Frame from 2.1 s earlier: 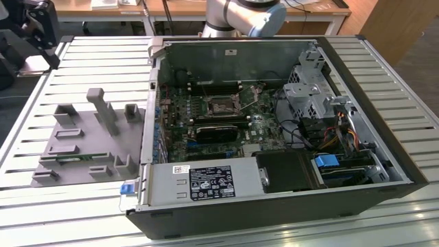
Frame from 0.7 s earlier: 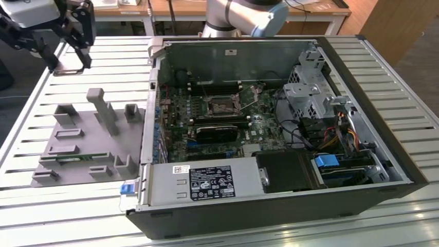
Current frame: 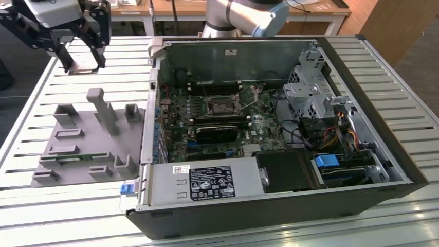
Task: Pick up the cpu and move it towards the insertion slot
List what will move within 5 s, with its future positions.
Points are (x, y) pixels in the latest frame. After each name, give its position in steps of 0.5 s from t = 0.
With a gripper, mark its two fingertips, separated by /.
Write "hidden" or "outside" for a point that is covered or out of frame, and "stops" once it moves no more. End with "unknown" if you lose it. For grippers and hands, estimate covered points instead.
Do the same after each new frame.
silver square CPU chip: (83, 64) (93, 64) (104, 64) (114, 63) (127, 63) (139, 62) (152, 62) (165, 61) (178, 61) (191, 61) (204, 61)
gripper: (102, 64)/(74, 66) (112, 63)/(84, 65) (122, 63)/(94, 65) (132, 63)/(105, 65) (143, 63)/(116, 64) (155, 62)/(129, 64) (168, 62)/(142, 64) (180, 62)/(154, 63) (193, 61)/(167, 63) (206, 61)/(180, 63) (218, 61)/(193, 62)

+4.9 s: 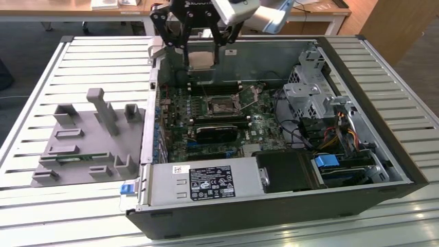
silver square CPU chip: (201, 60) (214, 62) (223, 62) (225, 61) (228, 60) (230, 60) (232, 58) (233, 55) (234, 51) (234, 49) (234, 48)
gripper: (216, 61)/(191, 62) (227, 61)/(203, 63) (238, 64)/(214, 65) (242, 66)/(219, 67) (243, 64)/(220, 65) (243, 62)/(221, 63) (243, 59)/(222, 60) (244, 55)/(222, 56) (245, 53)/(224, 54) (245, 50)/(225, 51) (245, 49)/(225, 50)

